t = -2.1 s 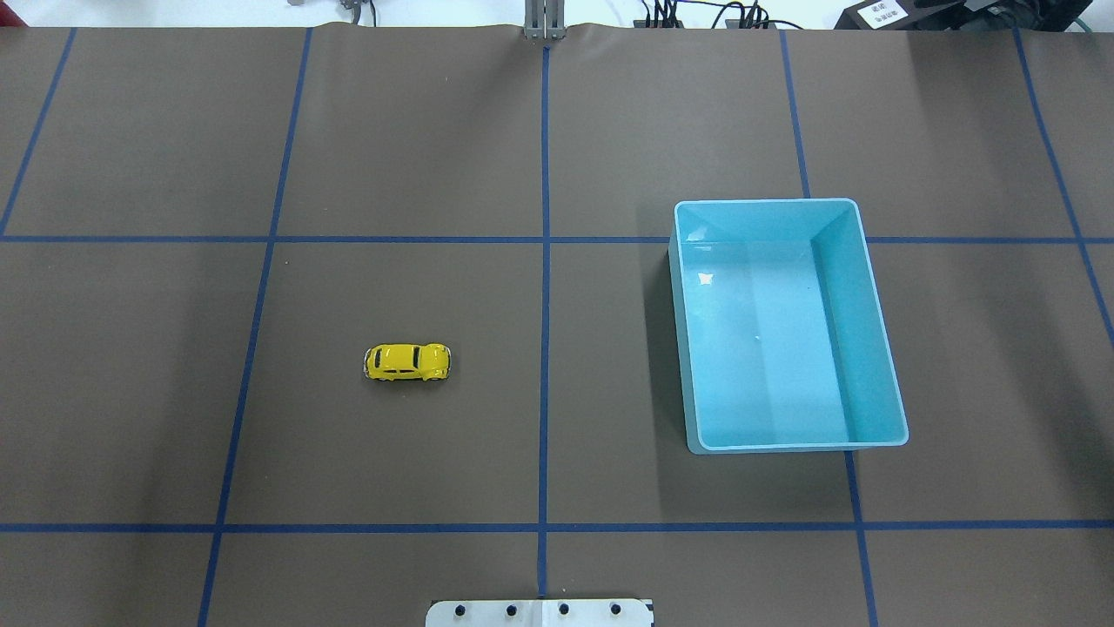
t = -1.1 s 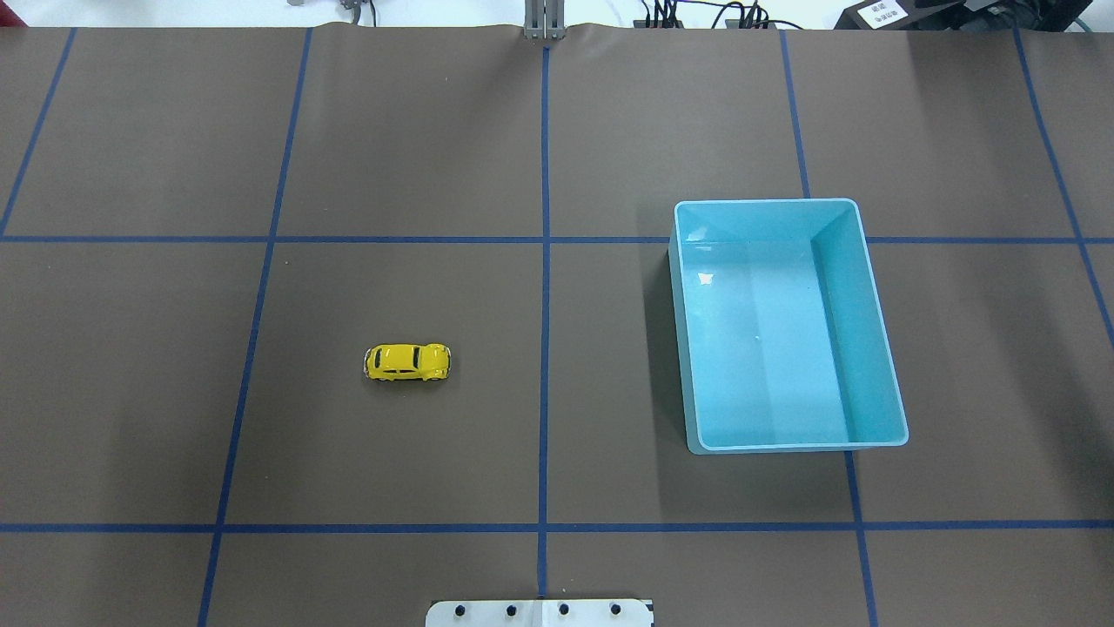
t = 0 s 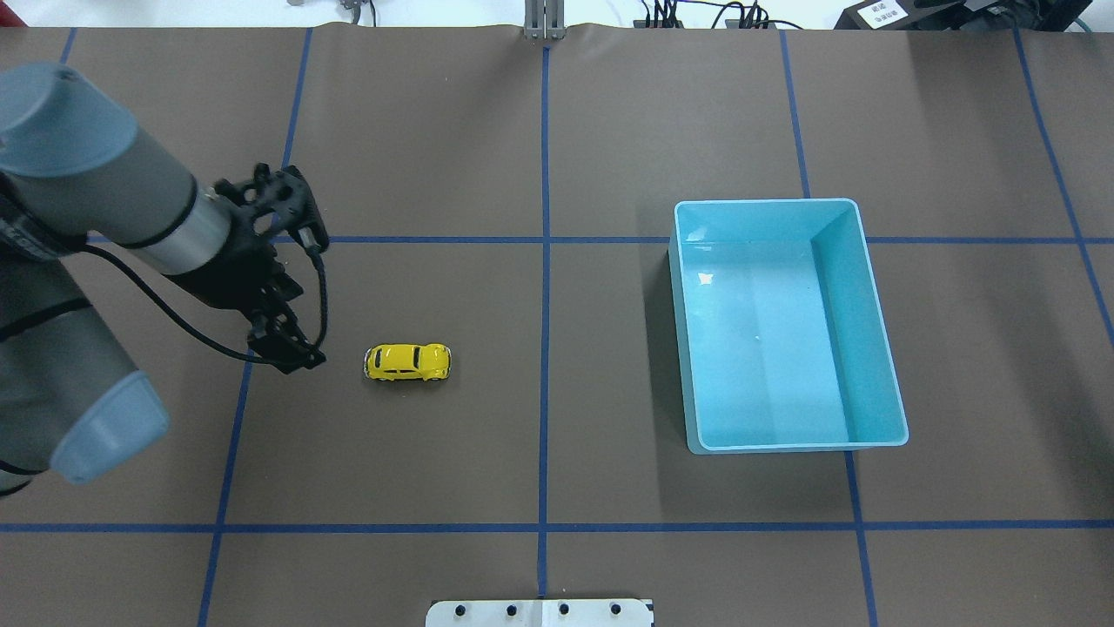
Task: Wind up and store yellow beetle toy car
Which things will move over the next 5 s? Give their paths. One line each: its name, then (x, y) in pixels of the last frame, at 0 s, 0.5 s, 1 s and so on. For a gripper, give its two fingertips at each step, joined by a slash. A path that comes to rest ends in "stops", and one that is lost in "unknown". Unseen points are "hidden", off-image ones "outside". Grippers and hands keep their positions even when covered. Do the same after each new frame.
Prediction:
yellow beetle toy car: (407, 362) (407, 362) (407, 362) (407, 362) hidden hidden hidden hidden hidden hidden (367, 310)
robot's left gripper: (305, 300)/(324, 362) (421, 327)/(434, 396) (425, 322)/(417, 394) (414, 313)/(406, 383) (433, 319)/(422, 386) (441, 326)/(431, 387) (440, 333)/(432, 390) (439, 335)/(431, 387) (438, 339)/(431, 384) (434, 330)/(429, 364) (394, 292)/(392, 327)

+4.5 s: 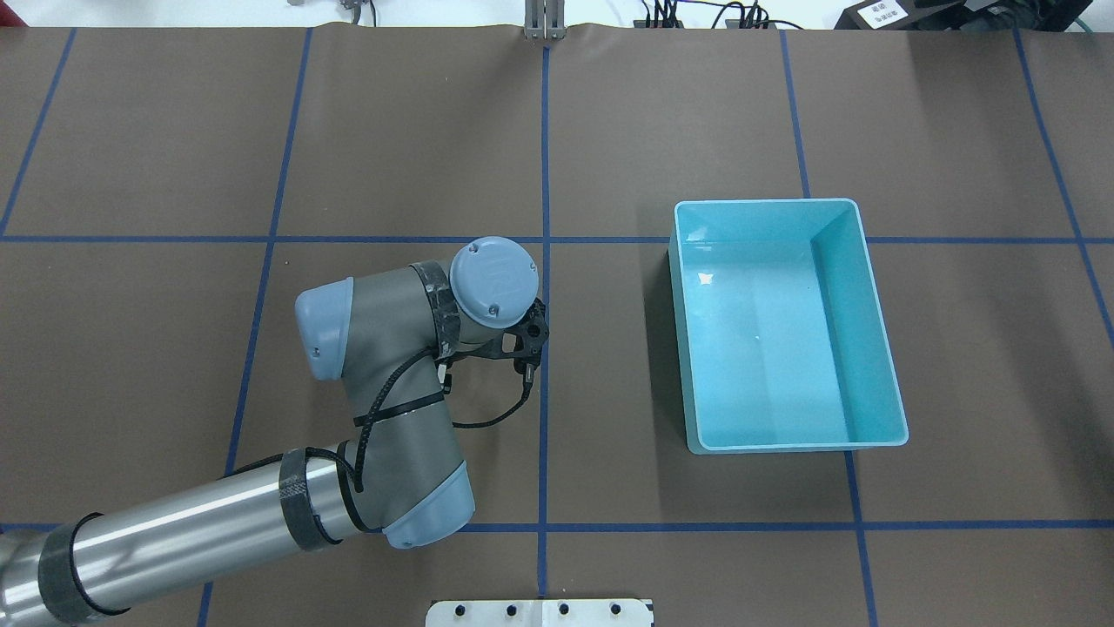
yellow beetle toy car: hidden (367, 310) (337, 287) (302, 285) (285, 288) (275, 294) (271, 299) (266, 300) (260, 301) (249, 300) (233, 298)
robot's left gripper: (434, 332)/(429, 366) (396, 293)/(394, 328) (363, 264)/(358, 299) (325, 265)/(320, 298) (310, 274)/(301, 307) (301, 279)/(292, 312) (298, 283)/(288, 315) (298, 282)/(288, 314) (289, 286)/(279, 317) (277, 283)/(267, 315) (260, 282)/(250, 313)

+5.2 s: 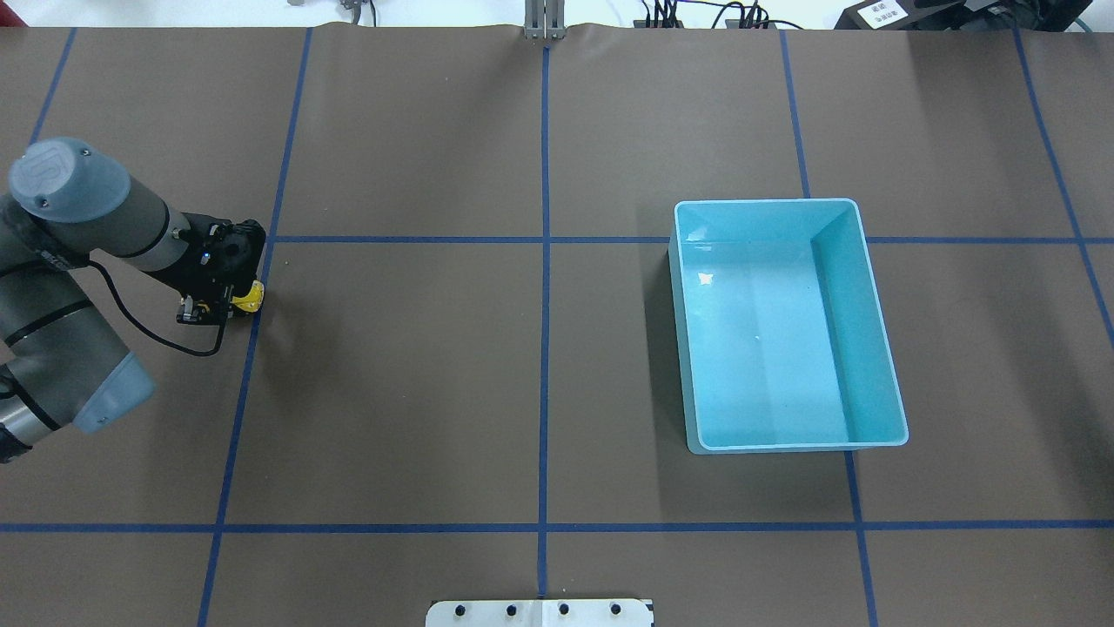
yellow beetle toy car: (226, 298) (216, 301) (206, 305) (199, 307) (195, 308) (185, 313) (174, 319) (228, 329) (335, 342) (562, 372) (622, 380)
robot's left gripper: (255, 282)/(245, 313) (240, 287)/(230, 318) (232, 292)/(222, 324) (228, 294)/(218, 326) (224, 294)/(214, 325) (215, 300)/(204, 332) (203, 311)/(192, 343) (198, 311)/(185, 347) (197, 295)/(175, 354) (188, 287)/(168, 346) (155, 264)/(140, 324)

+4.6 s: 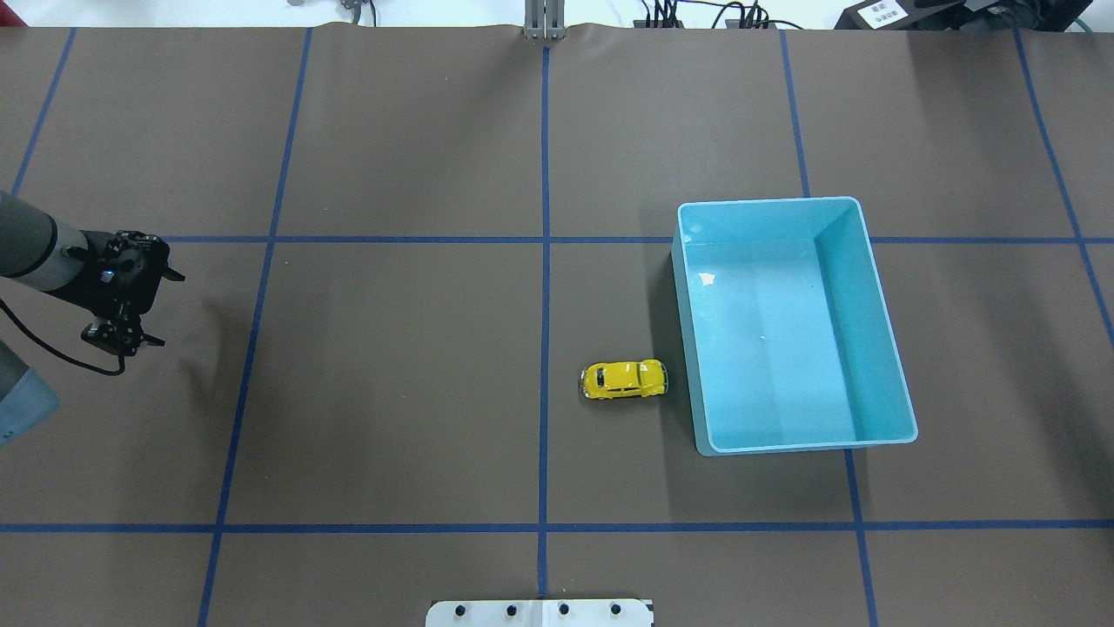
robot's left gripper: (183, 283)/(164, 342) (139, 254)/(127, 314) (39, 193)/(59, 247) outside outside outside outside outside outside outside outside
robot's right gripper: outside outside (1039, 113)/outside (852, 164)/(920, 135) (684, 273)/(719, 211) (622, 349)/(635, 278) (623, 397)/(624, 327) (636, 400)/(634, 333) (629, 391)/(626, 327) (621, 403)/(617, 338) (626, 411)/(621, 348)

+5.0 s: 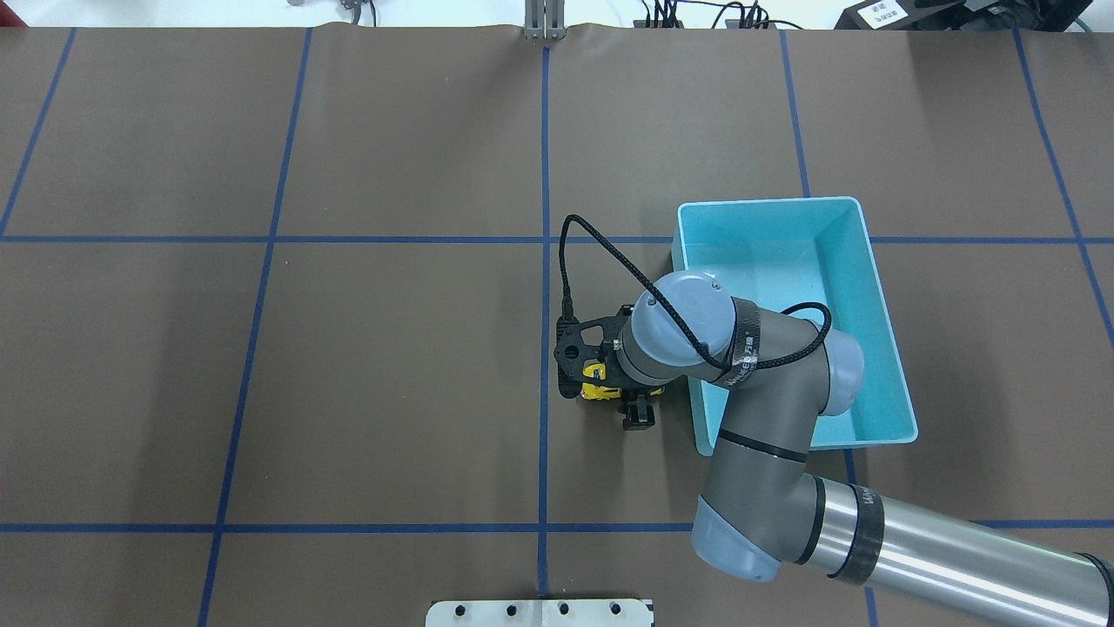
yellow beetle toy car: (621, 380) (609, 371) (629, 316) (683, 241) (755, 288) (775, 324) (791, 356) (786, 361) stops
robot's right gripper: (626, 411)/(621, 348) (617, 392)/(614, 361) (605, 354)/(604, 321) (689, 252)/(687, 218) (763, 310)/(756, 276) (793, 358)/(784, 326) (798, 373)/(788, 343) (797, 380)/(781, 331) (819, 292)/(820, 226) (903, 160)/(957, 125) (1080, 146)/outside

